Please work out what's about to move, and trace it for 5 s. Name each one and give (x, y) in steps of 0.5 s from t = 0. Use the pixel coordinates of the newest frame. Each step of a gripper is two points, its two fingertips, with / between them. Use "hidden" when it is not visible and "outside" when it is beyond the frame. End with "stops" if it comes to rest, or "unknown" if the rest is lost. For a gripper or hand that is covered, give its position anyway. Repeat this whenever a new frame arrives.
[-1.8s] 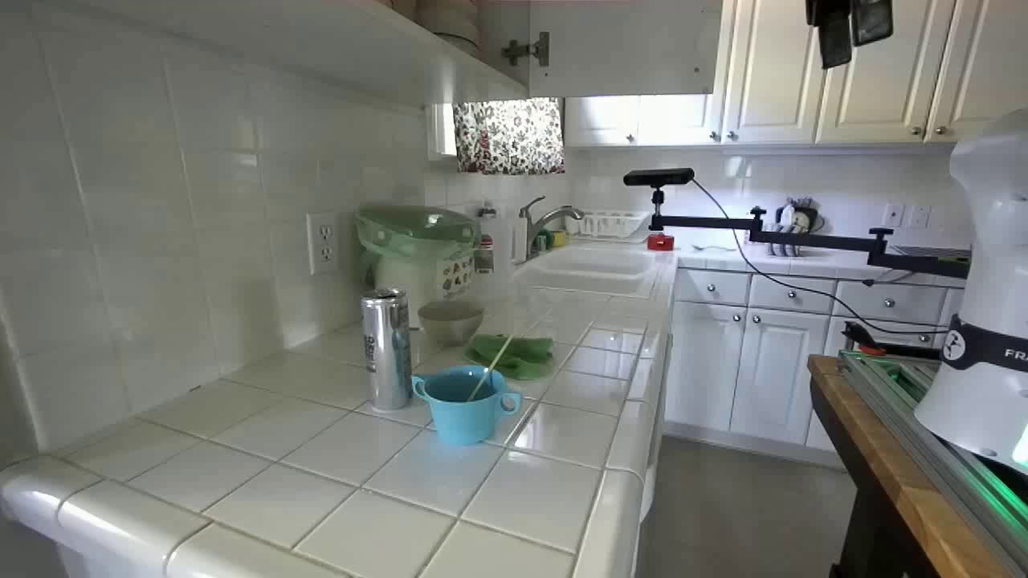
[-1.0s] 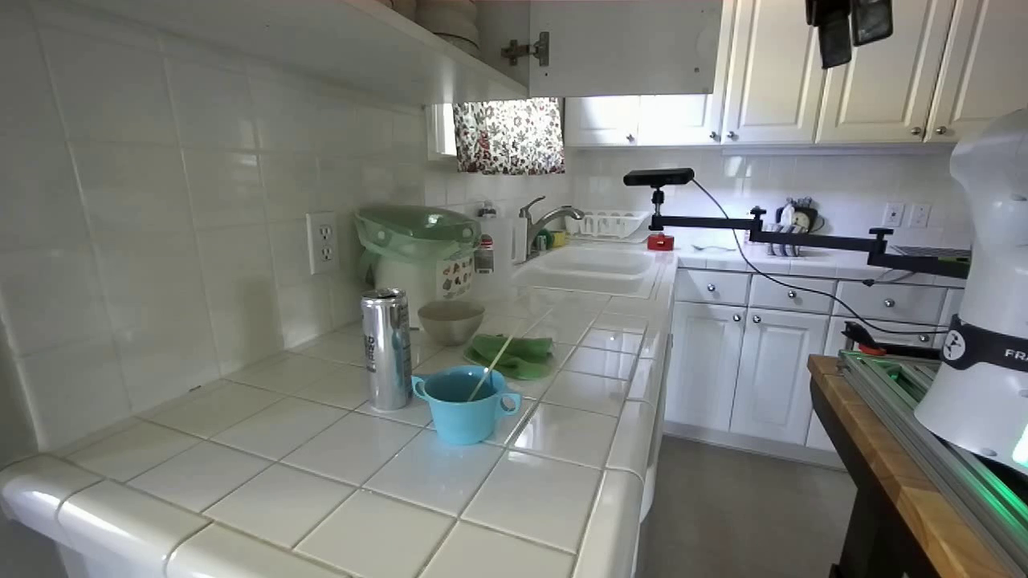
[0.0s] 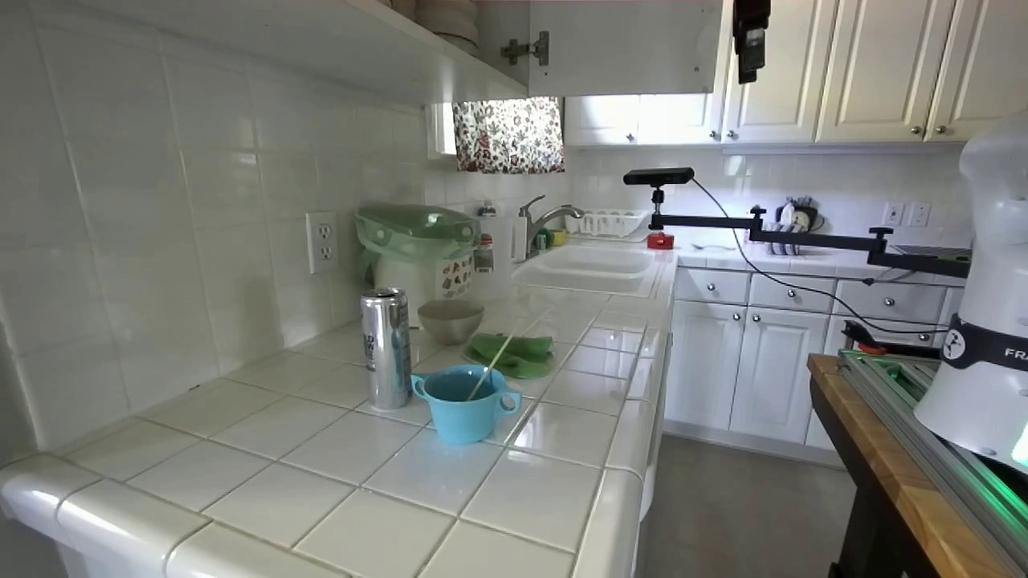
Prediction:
gripper: (747, 83)/(753, 72) (693, 99)/(694, 87) (639, 109)/(636, 99) (607, 147)/(599, 127) (606, 145)/(598, 123) (600, 161)/(591, 142) (571, 191)/(556, 173) (541, 224)/(530, 198) (542, 242)/(537, 212) (540, 240)/(534, 212) (536, 262)/(527, 239)

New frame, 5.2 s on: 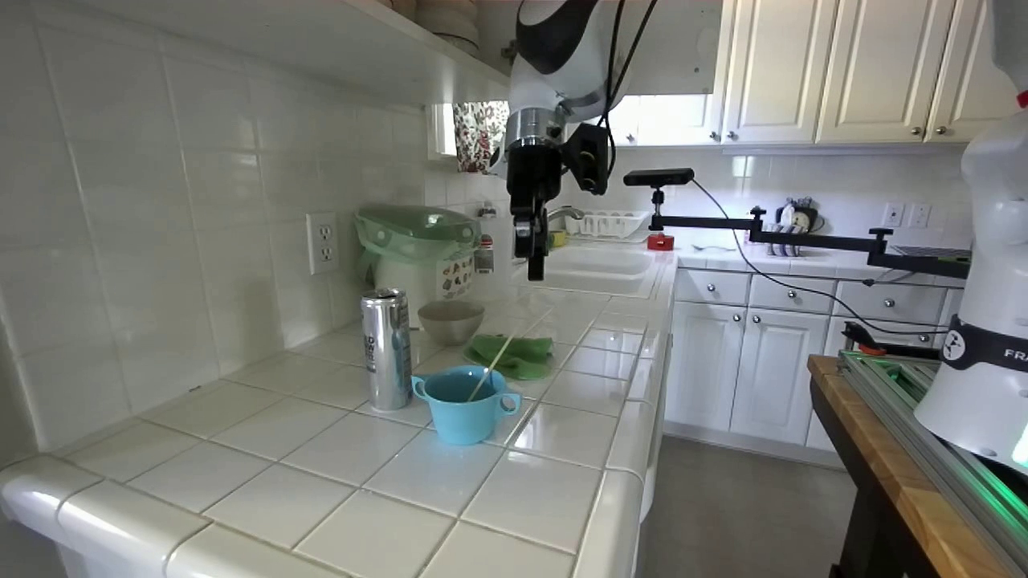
gripper: (537, 280)/(527, 261) (540, 308)/(526, 295) (527, 309)/(517, 293) (508, 318)/(503, 298) (491, 331)/(479, 314) (485, 342)/(465, 330) (502, 350)/(481, 339) (510, 338)/(490, 326) (522, 343)/(504, 333) (545, 333)/(525, 321) (542, 327)/(526, 319)

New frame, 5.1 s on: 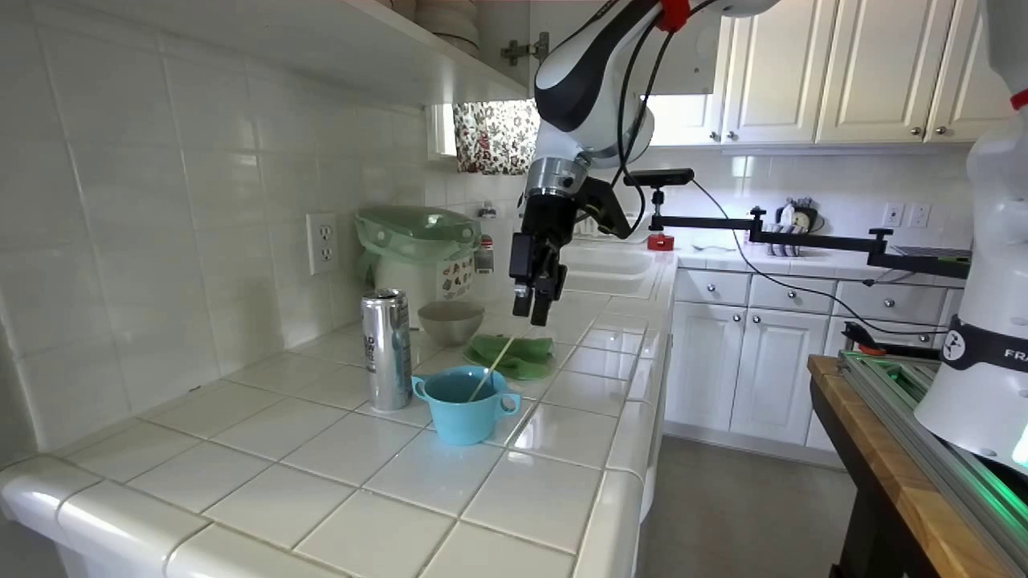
gripper: (539, 326)/(524, 318) (529, 327)/(513, 320) (517, 335)/(500, 329) (511, 340)/(496, 335) (495, 336)/(481, 331) (494, 341)/(481, 336) (504, 342)/(490, 338) (528, 337)/(516, 334) (534, 328)/(527, 326) stops

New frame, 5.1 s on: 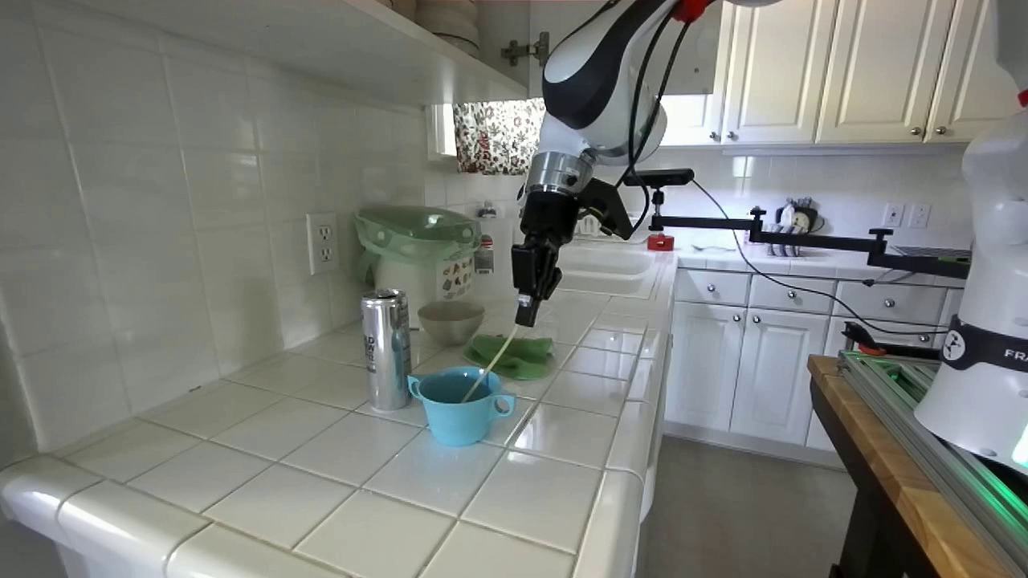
gripper: (526, 327)/(526, 327) (516, 314)/(516, 314) (517, 316)/(516, 316) (528, 323)/(515, 318) (533, 330)/(519, 326) (527, 332)/(516, 329) (516, 337)/(506, 334) (508, 342)/(501, 341) (509, 346)/(505, 345) (518, 346)/(501, 342) (518, 349)/(504, 345)

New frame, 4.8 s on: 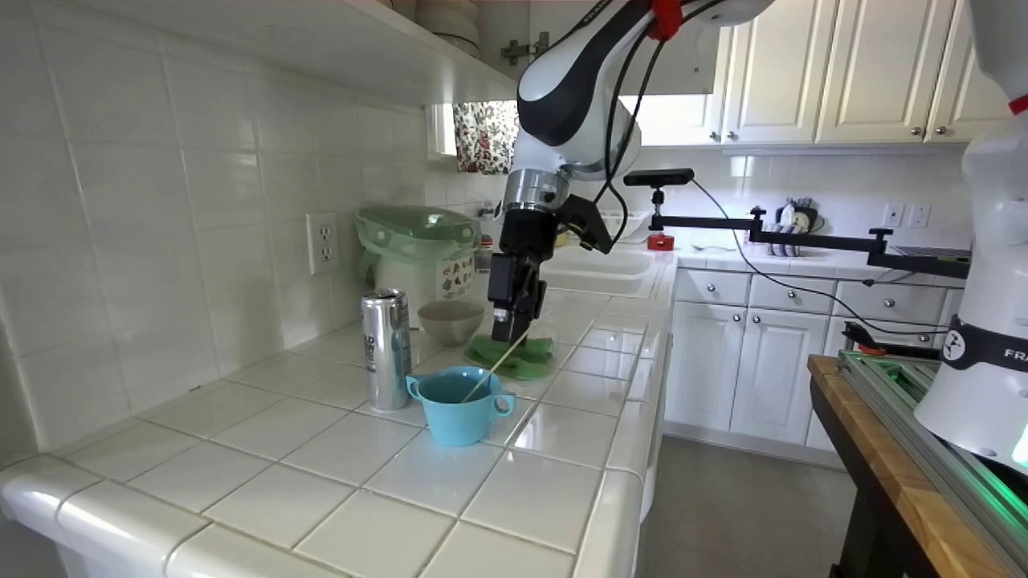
gripper: (518, 347)/(503, 343) (524, 351)/(509, 348) (530, 352)/(517, 350) (544, 352)/(527, 350) (545, 348)/(526, 346) (537, 343)/(520, 340) (537, 343)/(521, 341) (532, 349)/(518, 347) (525, 345)/(511, 343) stops

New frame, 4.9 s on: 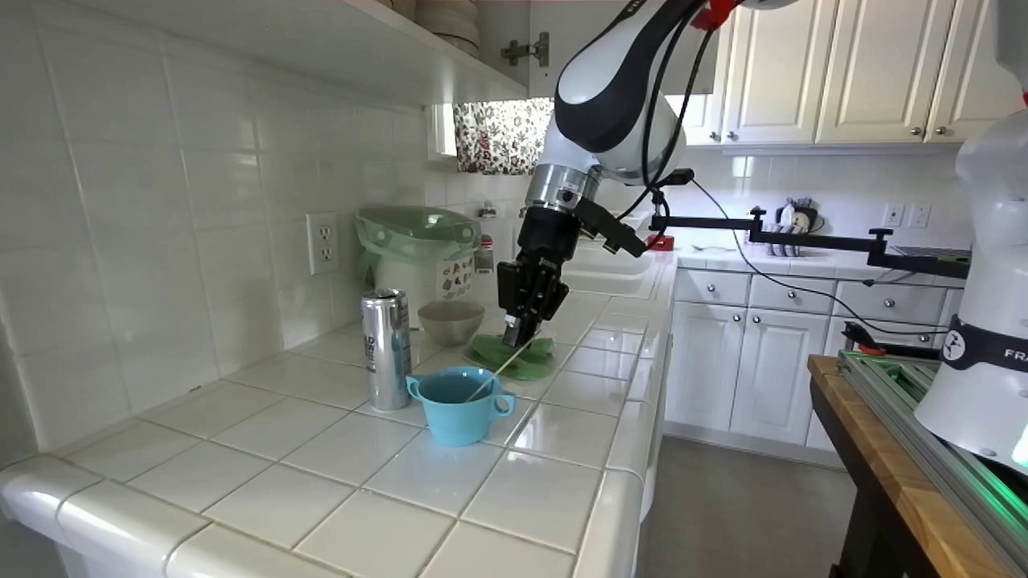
wooden chopstick: (491, 379) (493, 379) (494, 379) (495, 379) (495, 379) (493, 381) (490, 385) (488, 382) (484, 370) (477, 341) (479, 311)
gripper: (522, 348)/(512, 347) (529, 349)/(509, 347) (530, 356)/(512, 354) (535, 359)/(517, 358) (538, 355)/(516, 352) (544, 358)/(522, 355) (536, 359)/(528, 358) (528, 353)/(527, 353) (520, 335)/(519, 335) (508, 297)/(507, 297) (513, 259)/(512, 259)

